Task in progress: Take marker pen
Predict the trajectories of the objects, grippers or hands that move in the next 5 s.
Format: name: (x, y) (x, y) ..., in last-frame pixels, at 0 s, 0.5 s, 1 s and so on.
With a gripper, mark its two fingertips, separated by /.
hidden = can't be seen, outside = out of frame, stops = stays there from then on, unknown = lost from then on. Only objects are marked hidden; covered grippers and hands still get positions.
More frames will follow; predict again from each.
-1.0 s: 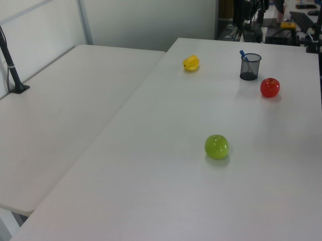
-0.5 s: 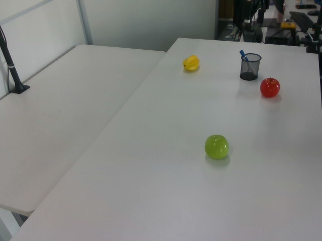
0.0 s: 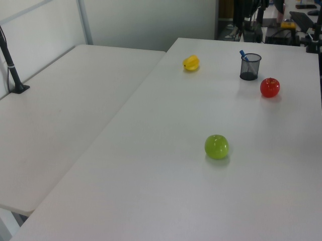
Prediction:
blue and white marker pen: (248, 64) (248, 64) (248, 64) (248, 64) (248, 64) (248, 64) (249, 64) (247, 57) (244, 39) (244, 41) (241, 62)
gripper: (258, 20)/(246, 26) (263, 25)/(254, 31) (259, 36)/(252, 41) (249, 45)/(242, 50) (245, 49)/(238, 54) (242, 51)/(239, 54) (242, 52)/(240, 53) (241, 46)/(239, 47) (238, 24)/(237, 26) (236, 27)/(235, 27) (229, 50)/(227, 51)

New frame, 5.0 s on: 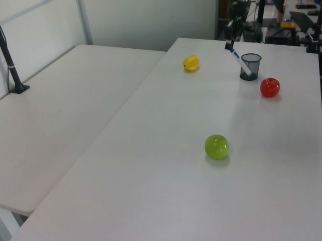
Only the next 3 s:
blue and white marker pen: (241, 62) (239, 87) (239, 103) (233, 114) (232, 117) stops
gripper: (229, 50)/(227, 51) (225, 76)/(224, 77) (223, 94)/(222, 96) (221, 99)/(219, 104) (221, 92)/(214, 101) (230, 65)/(220, 73) (256, 35)/(245, 41)

